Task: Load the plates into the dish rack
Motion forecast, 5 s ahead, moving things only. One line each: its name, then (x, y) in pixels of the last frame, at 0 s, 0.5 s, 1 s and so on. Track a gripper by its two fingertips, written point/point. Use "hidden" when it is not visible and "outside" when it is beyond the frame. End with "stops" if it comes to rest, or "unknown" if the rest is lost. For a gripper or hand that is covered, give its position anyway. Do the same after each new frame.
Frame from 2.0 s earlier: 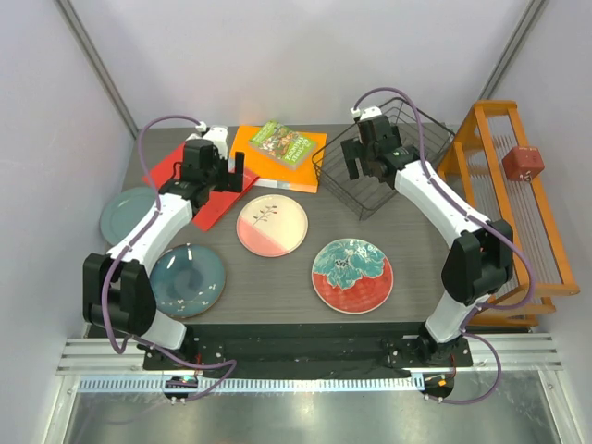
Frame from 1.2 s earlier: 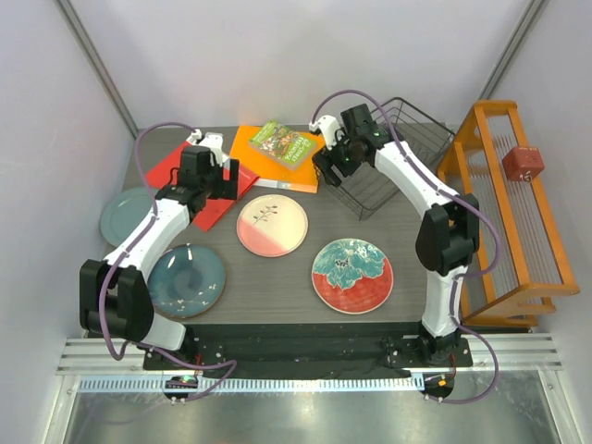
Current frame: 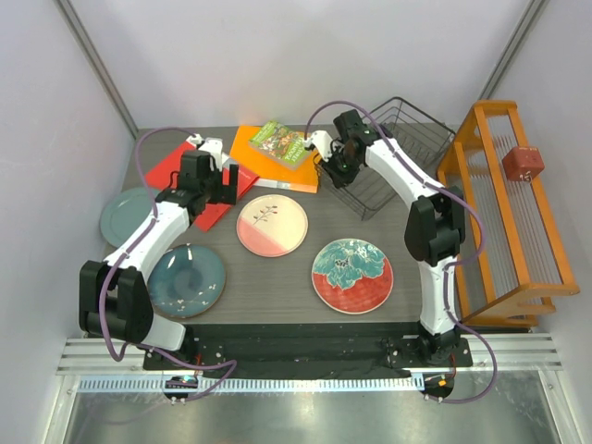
black wire dish rack: (385, 156) (381, 162) (370, 161) (373, 156) (375, 153) (376, 153) stops
red and teal floral plate: (352, 276) (352, 276) (352, 276) (352, 276) (352, 276) (352, 276) (352, 276) (352, 276) (352, 276) (353, 279) (341, 281)
robot's left gripper: (201, 188)/(233, 192) (202, 193)/(233, 196) (202, 193)/(234, 196) (204, 192)/(235, 196) (205, 193)/(236, 197) (212, 194)/(243, 196) (256, 218)/(280, 216) (290, 259)/(306, 256) (312, 268)/(323, 266) (325, 274)/(325, 274) (311, 275)/(311, 275)
robot's right gripper: (338, 186)/(338, 185) (354, 206)/(354, 204) (358, 208)/(358, 206) (374, 200)/(373, 199) (381, 197)/(380, 194) (384, 198)/(386, 177) (381, 205)/(402, 184) (372, 243)/(394, 242) (372, 255)/(392, 263) (375, 253)/(394, 263) (370, 258)/(388, 269)

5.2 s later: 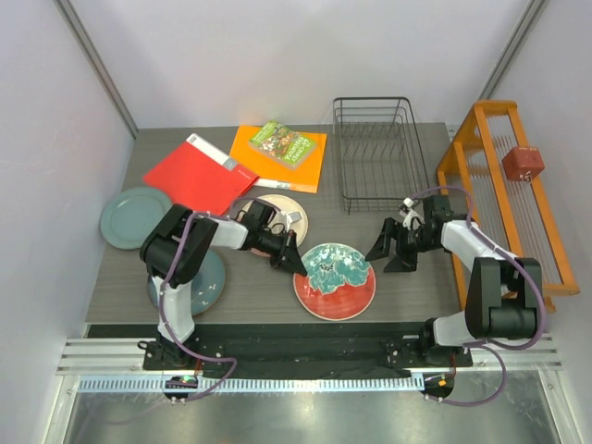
red and teal floral plate: (334, 281) (335, 281) (334, 281) (333, 275) (333, 249) (328, 192) (380, 93) hidden hidden (400, 125) (400, 126)
robot's left gripper: (307, 274)/(307, 274) (307, 272)/(307, 272) (307, 273)/(307, 273) (306, 271)/(307, 271) (290, 249)/(303, 250) (242, 202)/(267, 212) (225, 197)/(255, 201) (224, 198)/(254, 201) (226, 199)/(255, 202) (221, 205)/(251, 207) (243, 221)/(244, 221)
robot's right gripper: (366, 259)/(384, 269) (355, 266)/(370, 274) (348, 274)/(357, 281) (352, 275)/(354, 277) (358, 247)/(359, 247) (343, 179)/(345, 179) (397, 99)/(400, 99) (413, 103)/(416, 103) (416, 109)/(419, 109) (403, 122)/(413, 121) (389, 104)/(415, 100)

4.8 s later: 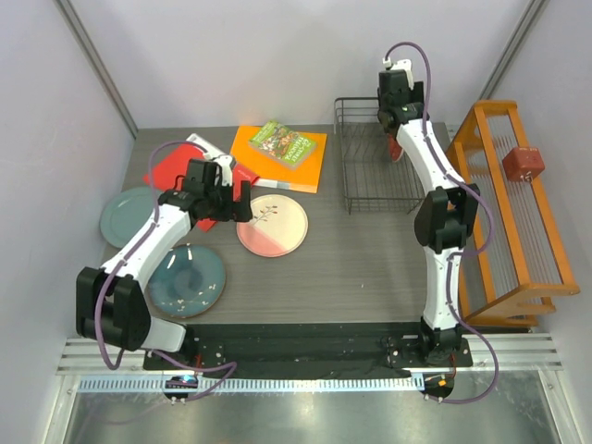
cream and pink plate: (272, 225) (272, 225) (276, 232) (302, 261) (306, 265) (306, 265) (306, 265) (309, 263) (312, 260) (313, 258) (312, 255)
robot's left gripper: (222, 213)/(251, 215) (262, 239)/(263, 240) (294, 255)/(294, 255) (324, 284)/(332, 288) (257, 249)/(281, 250) (258, 266)/(274, 260) (269, 270)/(278, 265) (276, 268)/(276, 268) (279, 267)/(279, 267) (280, 267)/(280, 267) (272, 263)/(286, 256)
robot's right gripper: (396, 116)/(418, 113) (369, 133)/(394, 128) (356, 197)/(377, 193) (374, 223)/(396, 222) (353, 262)/(370, 267) (348, 265)/(363, 274) (343, 266)/(356, 278) (336, 256)/(346, 269) (334, 257)/(341, 264) (335, 258)/(338, 262) (333, 253)/(335, 254)

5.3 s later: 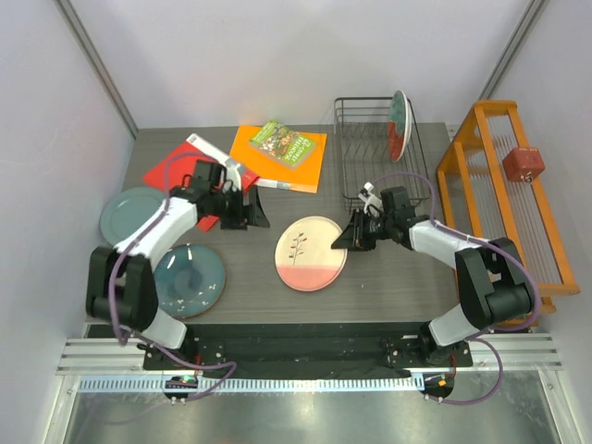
cream and pink plate: (312, 253) (326, 177) (358, 108) hidden (392, 114) (393, 120) (394, 128) stops
dark blue speckled plate: (187, 280) (187, 280) (187, 280) (187, 280) (187, 280) (187, 280) (187, 280) (187, 280) (187, 280) (204, 271) (222, 262)
robot's left gripper: (249, 228)/(270, 225) (206, 193)/(238, 195) (185, 199)/(219, 196) (186, 207)/(220, 205) (189, 208)/(222, 206) (190, 211)/(223, 209) (182, 225)/(215, 226) (199, 247)/(199, 247) (201, 274)/(201, 274) (226, 268)/(226, 268) (267, 269)/(267, 269)
robot's right gripper: (334, 247)/(336, 248) (337, 179)/(340, 179) (377, 101)/(381, 102) (396, 97)/(401, 97) (397, 103)/(401, 103) (392, 120)/(397, 119) (382, 124)/(404, 120) (364, 125)/(388, 120) (349, 187)/(370, 180) (353, 200)/(374, 193) (357, 204)/(378, 196)

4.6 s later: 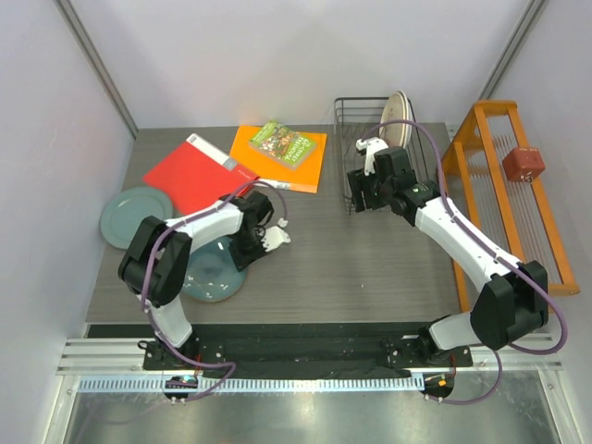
dark blue speckled plate: (211, 267) (226, 260) (228, 257) (228, 255) (228, 253) (228, 253) (235, 247) (237, 244) (260, 200) (308, 134) (357, 103)
robot's left gripper: (242, 271)/(242, 271) (267, 270)/(267, 270) (259, 268)/(259, 268) (227, 230)/(249, 245) (174, 248)/(197, 238) (192, 260)/(203, 250) (208, 252)/(209, 251) (206, 254)/(211, 249) (185, 229)/(206, 215) (198, 195)/(227, 196) (204, 204)/(233, 204)
robot's right gripper: (354, 201)/(375, 193) (357, 204)/(379, 196) (356, 203)/(377, 194) (324, 213)/(344, 204) (278, 239)/(295, 240) (262, 238)/(276, 243) (254, 243)/(264, 250) (258, 247)/(258, 247) (281, 233)/(283, 234) (326, 119)/(329, 119) (379, 98)/(382, 98)

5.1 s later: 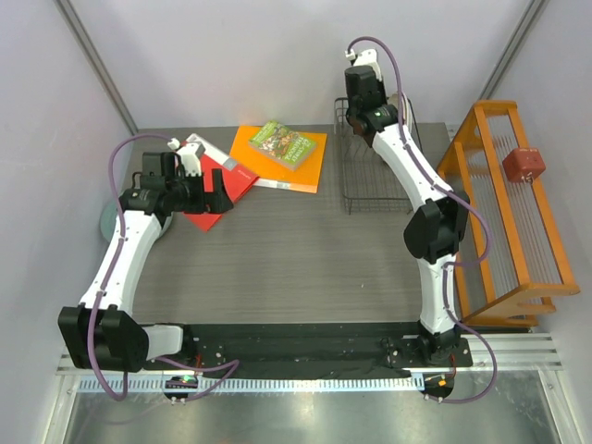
dark blue speckled plate: (360, 105) (368, 117) (369, 126) stops
plain grey-green plate: (136, 217) (136, 217) (136, 217) (136, 217) (136, 217) (136, 217) (143, 225) (170, 241) (205, 250) (231, 253) (230, 252)
robot's left gripper: (203, 203)/(232, 204) (198, 204)/(228, 204) (179, 213)/(212, 214) (160, 221)/(160, 221) (154, 220)/(154, 220) (153, 222)/(153, 222) (155, 237)/(155, 237) (194, 246)/(194, 246) (226, 250)/(226, 250) (251, 236)/(259, 245) (197, 238)/(226, 231)
robot's right gripper: (382, 100)/(385, 100) (394, 113)/(396, 112) (381, 126)/(391, 125) (372, 107)/(395, 104) (336, 147)/(358, 142) (323, 171)/(344, 165) (322, 176)/(343, 170) (324, 182)/(344, 176) (331, 187)/(353, 180) (331, 190)/(353, 183) (282, 231)/(301, 224)

